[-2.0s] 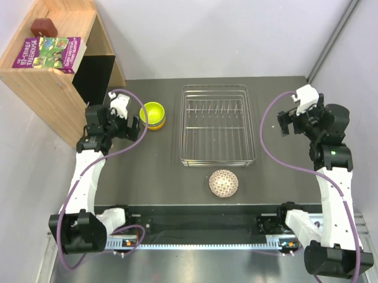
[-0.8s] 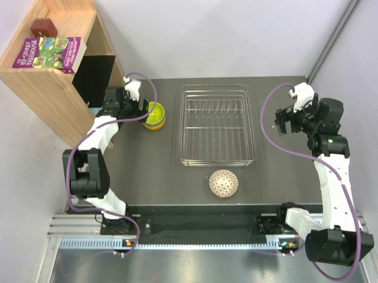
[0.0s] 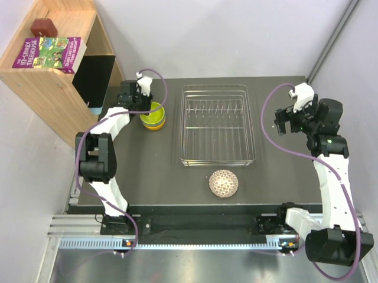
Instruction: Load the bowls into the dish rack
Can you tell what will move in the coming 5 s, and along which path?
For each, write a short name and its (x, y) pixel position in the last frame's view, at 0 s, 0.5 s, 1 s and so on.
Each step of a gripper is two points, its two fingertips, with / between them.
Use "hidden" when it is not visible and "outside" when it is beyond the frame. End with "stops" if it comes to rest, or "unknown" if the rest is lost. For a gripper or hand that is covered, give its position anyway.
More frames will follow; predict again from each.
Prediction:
lime green bowl: (152, 113) (152, 113) (155, 109) (158, 103) (179, 96) (199, 98) (201, 101) (210, 107) (206, 104) stops
robot's left gripper: (142, 106)/(150, 108) (143, 108)/(147, 109) (145, 103)/(145, 103) (148, 98)/(148, 98) (173, 89)/(173, 89) (192, 89)/(192, 89) (194, 91)/(194, 91) (202, 96)/(202, 96) (198, 93)/(198, 93) stops
robot's right gripper: (276, 120)/(298, 110) (276, 121)/(298, 111) (270, 118)/(291, 108) (242, 102)/(256, 89) (220, 92)/(224, 90) (211, 96)/(209, 98) (209, 100)/(208, 102) (206, 102)/(206, 107) (208, 104)/(206, 110) (206, 107)/(204, 112) (207, 107)/(204, 112)

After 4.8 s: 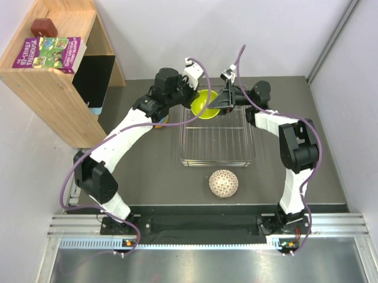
lime green bowl: (206, 104) (205, 104) (205, 104) (205, 104) (204, 104) (203, 105) (203, 104) (202, 104) (205, 98) (226, 91) (235, 90)
robot's left gripper: (198, 94)/(198, 94) (197, 95)/(197, 95) (195, 96)/(195, 96) (196, 96)/(196, 96) (196, 96)/(196, 96) (194, 98)/(197, 99) (192, 99)/(201, 105) (186, 94)/(202, 103) (162, 83)/(183, 91) (142, 97)/(162, 104) (141, 104)/(160, 113)
robot's right gripper: (207, 107)/(204, 112) (208, 107)/(205, 112) (209, 107)/(206, 112) (210, 107)/(207, 111) (210, 107)/(207, 111) (209, 107)/(207, 111) (208, 106)/(207, 110) (207, 106)/(207, 110) (208, 103)/(211, 106) (226, 92)/(235, 94) (238, 89)/(252, 88)

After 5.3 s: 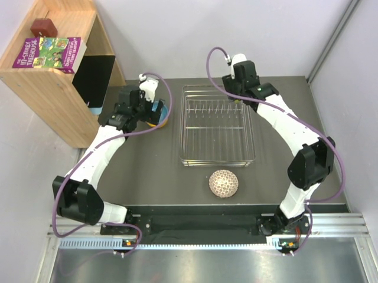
lime green bowl: (235, 91) (234, 97) (233, 102) (231, 107) (230, 109) (230, 107) (230, 105) (230, 107) (229, 108) (228, 109) (226, 111)
robot's right gripper: (232, 93)/(247, 88) (231, 99)/(244, 92) (228, 106)/(240, 99) (225, 111)/(238, 103) (223, 113)/(235, 105) (224, 107)/(237, 100) (226, 106)/(239, 100) (225, 110)/(237, 103) (223, 112)/(235, 105) (222, 111)/(234, 105) (215, 115)/(231, 105)

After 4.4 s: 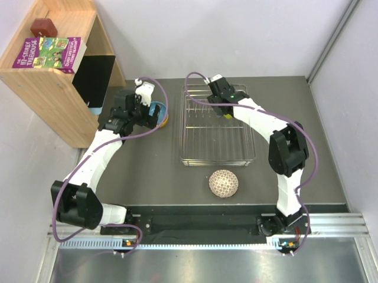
robot's left gripper: (137, 111)/(157, 119) (137, 111)/(156, 118) (137, 111)/(156, 118) (137, 111)/(156, 118) (137, 111)/(157, 118) (138, 111)/(157, 118) (137, 111)/(157, 118) (137, 111)/(156, 118) (135, 108)/(154, 114) (134, 108)/(149, 112) (141, 112)/(146, 113)
robot's right gripper: (223, 111)/(235, 105) (217, 114)/(232, 105) (214, 115)/(230, 105) (215, 113)/(232, 103) (218, 109)/(234, 99) (223, 105)/(240, 95) (229, 104)/(246, 95) (230, 104)/(247, 95) (232, 97)/(251, 87) (233, 93)/(253, 83) (234, 94)/(254, 84)

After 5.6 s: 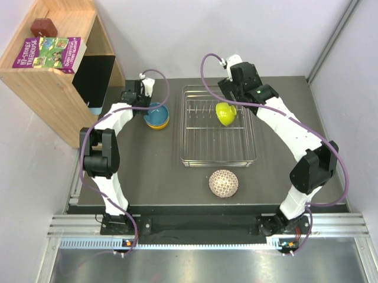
blue bowl: (157, 114) (157, 110) (158, 100) (168, 98) (180, 101) (188, 103) (192, 104) (193, 105) (193, 105) (193, 107) (198, 102)
robot's left gripper: (145, 110)/(145, 110) (146, 105)/(146, 105) (146, 97)/(146, 97) (159, 91)/(159, 91) (169, 93)/(169, 93) (180, 95)/(181, 95) (183, 95)/(183, 95) (183, 95)/(183, 95) (179, 91)/(189, 98) (179, 91)/(191, 99) (170, 83)/(187, 92)
robot's right gripper: (234, 95)/(253, 85) (230, 96)/(250, 86) (217, 90)/(237, 80) (197, 92)/(212, 85) (198, 100)/(205, 99) (196, 100)/(201, 102) (196, 103)/(198, 106) (196, 103)/(197, 105) (196, 103)/(196, 106) (197, 105)/(198, 108) (200, 103)/(204, 105)

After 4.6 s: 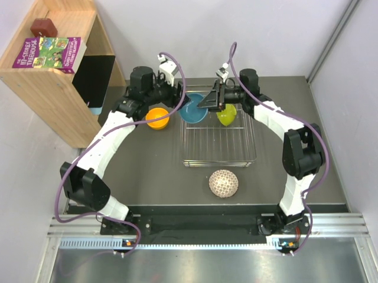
blue bowl: (193, 108) (200, 100) hidden hidden hidden hidden hidden hidden hidden hidden hidden
robot's left gripper: (179, 91)/(190, 99) (164, 81)/(183, 90) (139, 103)/(157, 108) (129, 107)/(148, 112) (115, 116)/(136, 119) (113, 119)/(134, 122) stops
robot's right gripper: (197, 106)/(199, 109) (202, 99)/(207, 101) (217, 87)/(226, 87) (211, 84)/(222, 82) (202, 96)/(211, 92) (197, 101)/(206, 97) (191, 108)/(200, 104) stops

